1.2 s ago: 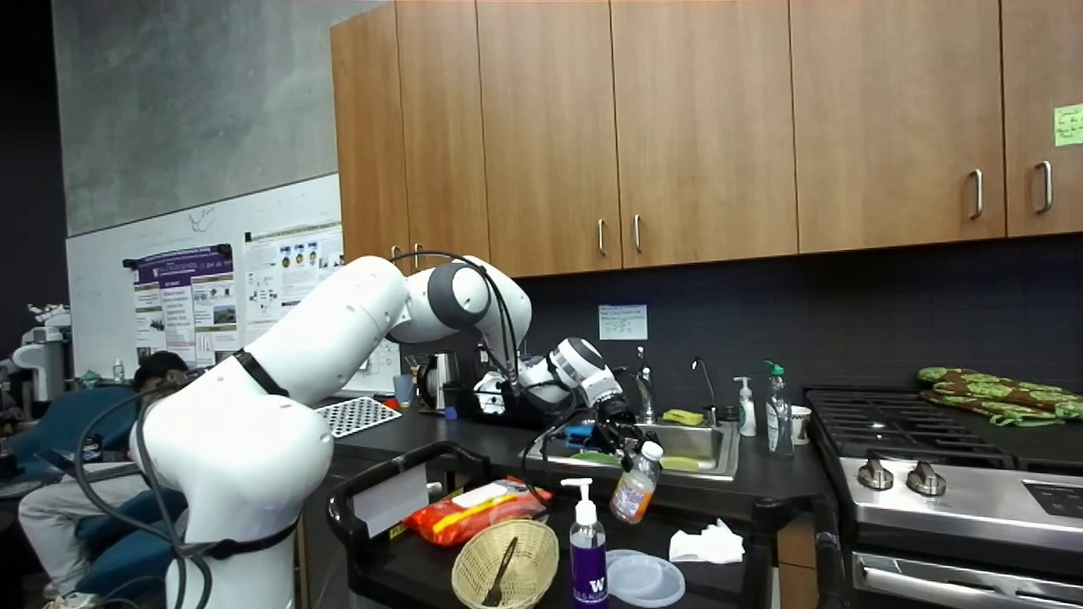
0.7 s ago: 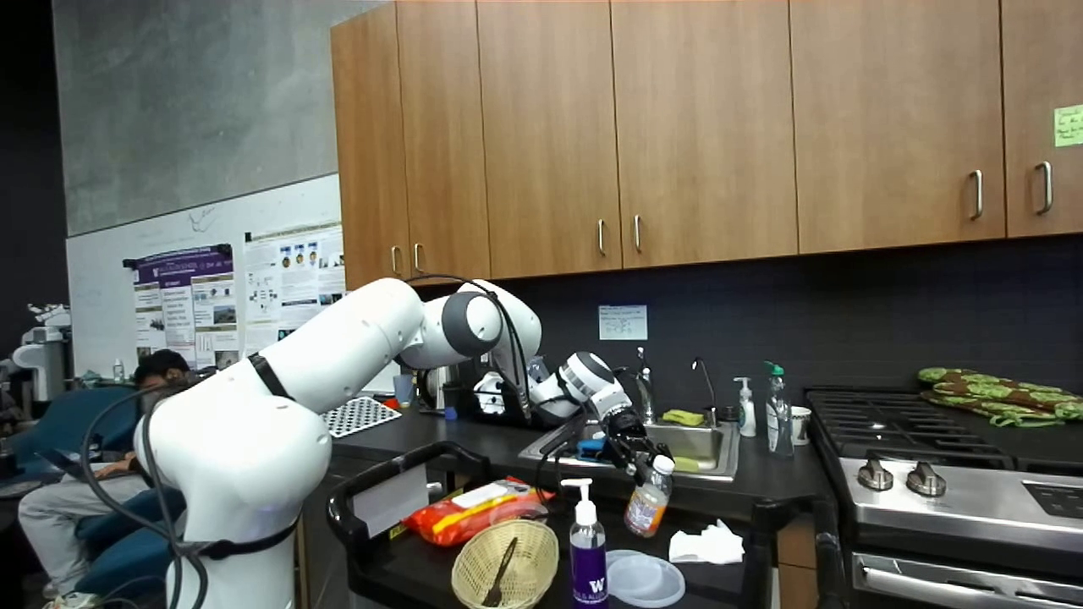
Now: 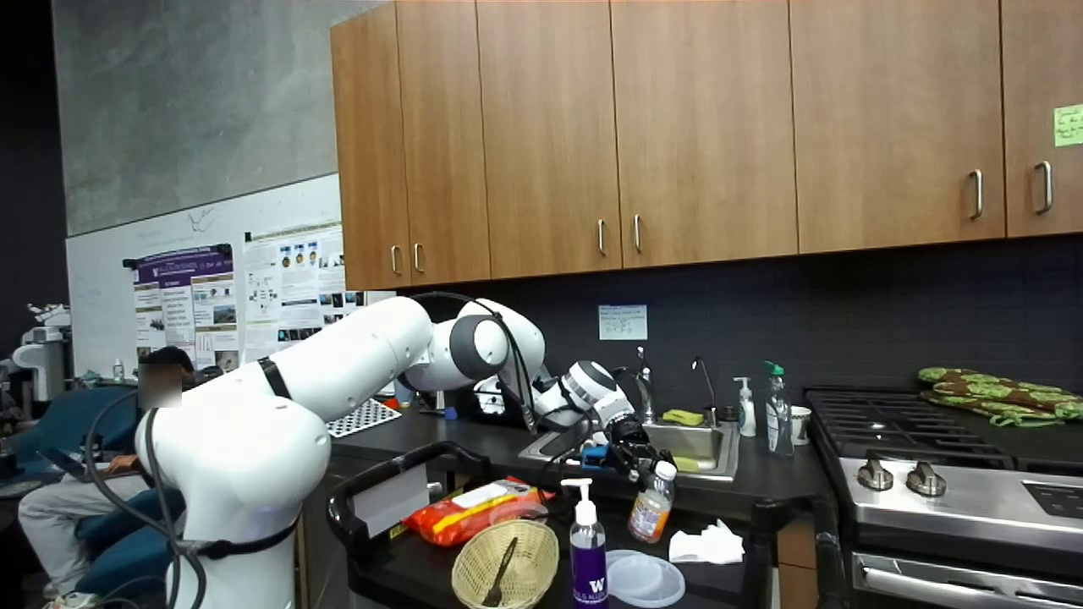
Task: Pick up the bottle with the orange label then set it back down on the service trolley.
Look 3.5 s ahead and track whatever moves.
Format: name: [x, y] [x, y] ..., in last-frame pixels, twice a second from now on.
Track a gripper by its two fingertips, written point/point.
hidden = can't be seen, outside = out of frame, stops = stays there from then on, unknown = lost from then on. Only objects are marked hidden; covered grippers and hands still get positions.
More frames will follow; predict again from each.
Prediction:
gripper: [647, 485]/[674, 487] [646, 486]/[672, 489] [630, 485]/[662, 488] [606, 480]/[639, 483] [603, 462]/[625, 460] [613, 415]/[625, 412] [597, 382]/[599, 379] [561, 373]/[552, 369]

